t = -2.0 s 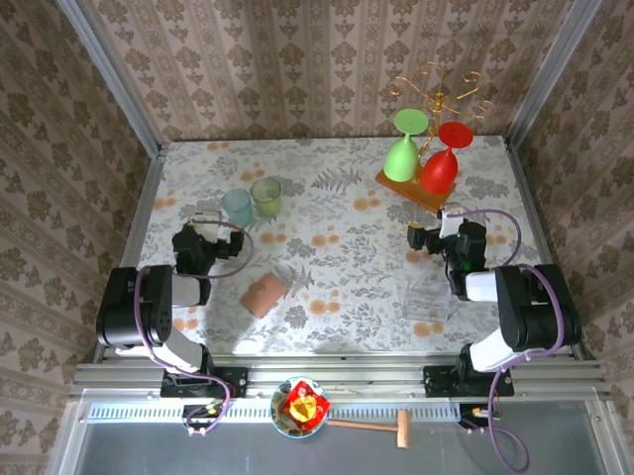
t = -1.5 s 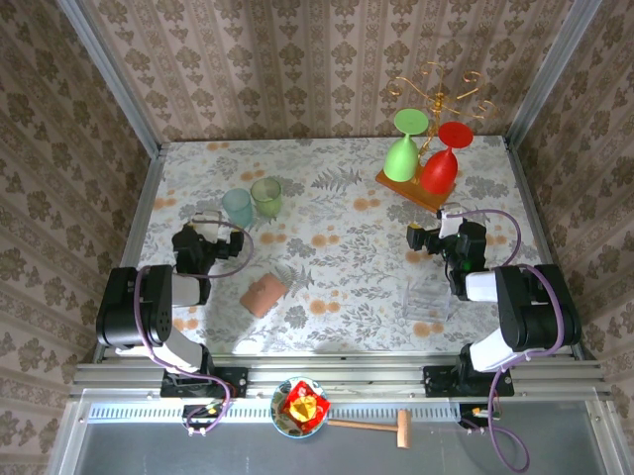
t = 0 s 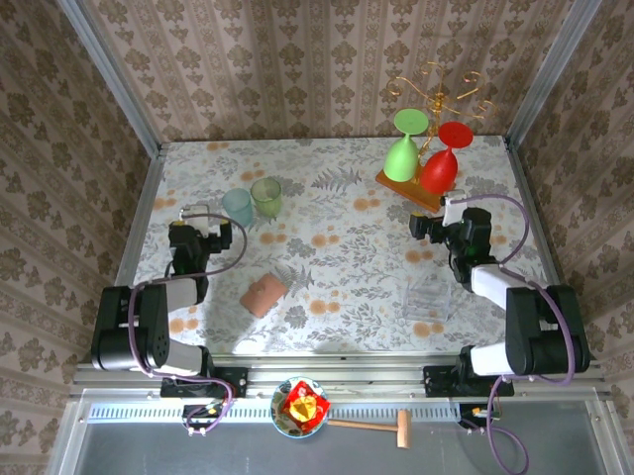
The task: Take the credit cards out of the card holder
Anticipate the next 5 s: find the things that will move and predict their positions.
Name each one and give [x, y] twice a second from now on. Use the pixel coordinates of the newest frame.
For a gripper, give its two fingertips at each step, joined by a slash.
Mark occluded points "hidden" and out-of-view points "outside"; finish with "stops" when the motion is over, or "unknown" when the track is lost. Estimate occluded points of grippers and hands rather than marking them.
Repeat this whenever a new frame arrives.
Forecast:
clear plastic tray: [427, 298] [427, 298] [427, 298] [427, 298] [427, 298] [427, 298] [427, 298] [426, 298] [417, 290] [385, 264] [349, 241]
robot's left gripper: [187, 221]/[222, 220] [193, 213]/[229, 211] [219, 219]/[253, 220] [230, 224]/[263, 228] [223, 222]/[258, 230] [218, 226]/[254, 234] stops
robot's right gripper: [416, 213]/[448, 208] [417, 221]/[450, 220] [418, 239]/[445, 246] [404, 264]/[425, 267] [410, 269]/[425, 271] [407, 283]/[416, 284] [405, 285]/[412, 286] [405, 286]/[409, 287] [404, 281]/[404, 281] [368, 251]/[368, 251] [326, 225]/[326, 225]

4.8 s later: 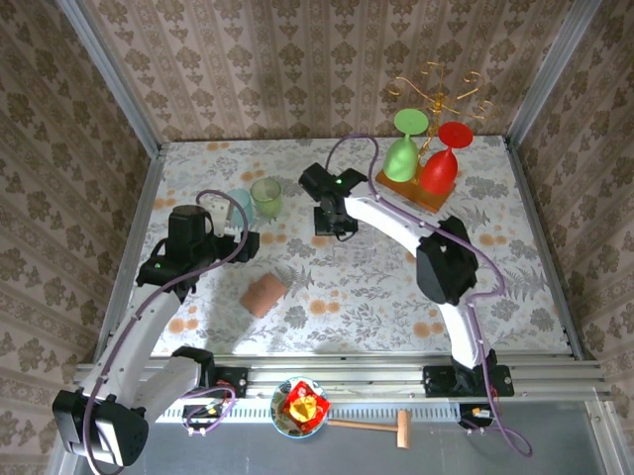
robot's left gripper: [217, 229]/[253, 235] [218, 229]/[253, 235] [218, 229]/[253, 235] [218, 228]/[253, 235] [218, 230]/[254, 236] [232, 237]/[266, 245] [246, 260]/[278, 263] [264, 267]/[294, 269] [278, 276]/[307, 278] [282, 294]/[312, 297] [251, 304]/[285, 302]
robot's right gripper: [335, 231]/[335, 231] [322, 224]/[322, 224] [321, 227]/[321, 227] [319, 227]/[323, 227] [320, 226]/[325, 226] [319, 219]/[328, 219] [337, 234]/[348, 234] [344, 242]/[354, 242] stops

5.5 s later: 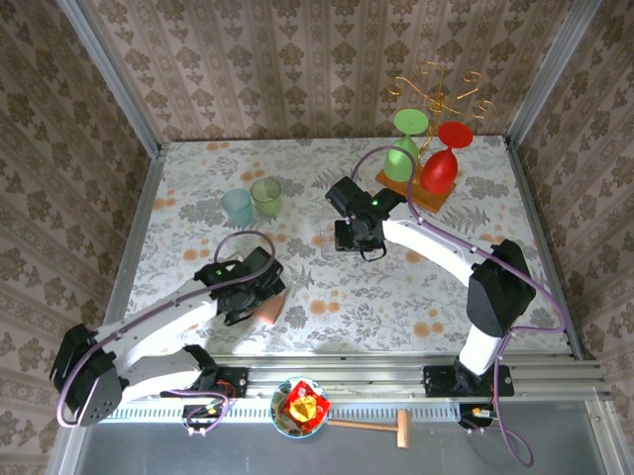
tan leather card holder: [263, 303] [263, 303] [263, 303] [263, 303] [263, 302] [283, 298] [312, 296] [327, 293] stops
robot's left gripper: [240, 305]/[272, 285] [246, 314]/[272, 287] [248, 314]/[268, 287] [252, 316]/[271, 289] [254, 313]/[267, 293] [265, 303]/[283, 288] [300, 297]/[324, 294] [317, 290]/[343, 291] [316, 288]/[344, 288] [298, 274]/[327, 271] [281, 279]/[308, 271]
robot's right gripper: [344, 244]/[356, 244] [345, 246]/[358, 246] [347, 245]/[360, 245] [349, 244]/[362, 244] [349, 244]/[362, 244] [352, 246]/[365, 247] [383, 245]/[396, 247] [402, 251]/[416, 254] [399, 259]/[412, 262] [376, 274]/[390, 276] [351, 289]/[365, 290]

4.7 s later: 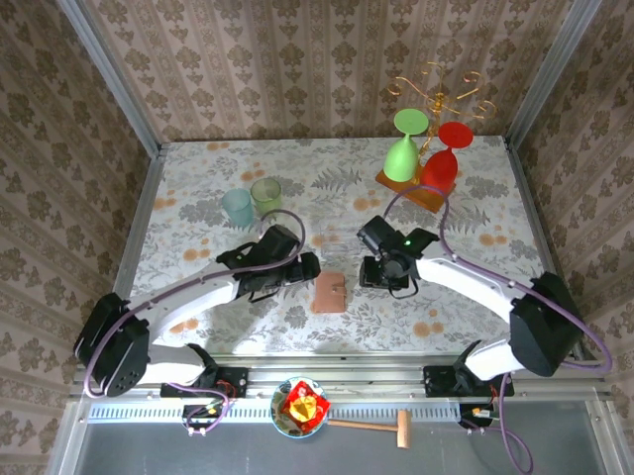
robot's left gripper: [286, 274]/[314, 267] [279, 280]/[304, 270] [273, 278]/[294, 267] [271, 278]/[292, 266] [269, 276]/[289, 264] [269, 280]/[290, 268] [284, 285]/[305, 275] [294, 283]/[315, 272] [300, 278]/[321, 268] [303, 276]/[324, 266] [305, 270]/[326, 260]
robot's right gripper: [367, 281]/[381, 282] [338, 289]/[352, 289] [329, 289]/[341, 289] [328, 288]/[339, 288] [327, 291]/[338, 291] [331, 290]/[337, 290] [332, 290]/[337, 290] [335, 285]/[342, 285] [346, 288]/[353, 288] [350, 287]/[354, 287] [353, 281]/[354, 281]

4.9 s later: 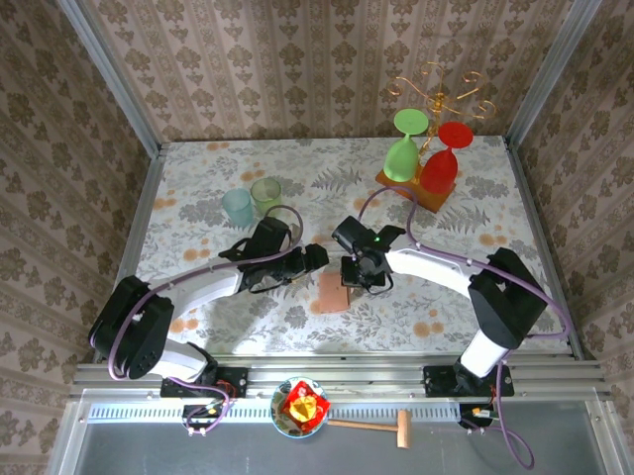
robot's left gripper: [306, 271]/[327, 260] [293, 261]/[312, 251] [281, 259]/[301, 250] [290, 264]/[304, 257] [312, 269]/[321, 265] [331, 277]/[338, 274] [329, 275]/[336, 272] [315, 278]/[322, 274] [310, 282]/[317, 279] [307, 288]/[316, 284] [308, 289]/[316, 285]
robot's right gripper: [353, 282]/[354, 282] [349, 272]/[350, 272] [331, 271]/[332, 271] [328, 270]/[330, 270] [358, 273]/[360, 273] [369, 284]/[371, 284] [365, 286]/[366, 286] [363, 285]/[371, 285] [351, 274]/[362, 274] [327, 290]/[337, 290] [347, 286]/[358, 285]

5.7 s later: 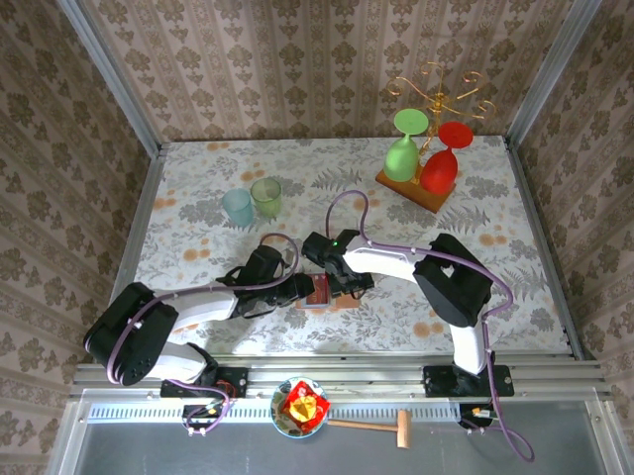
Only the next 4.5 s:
robot's right gripper: [344, 289]/[364, 284] [344, 285]/[364, 279] [333, 280]/[350, 276] [330, 279]/[345, 278] [334, 286]/[347, 284] [334, 277]/[346, 276] [327, 280]/[337, 280] [324, 286]/[332, 287] stops

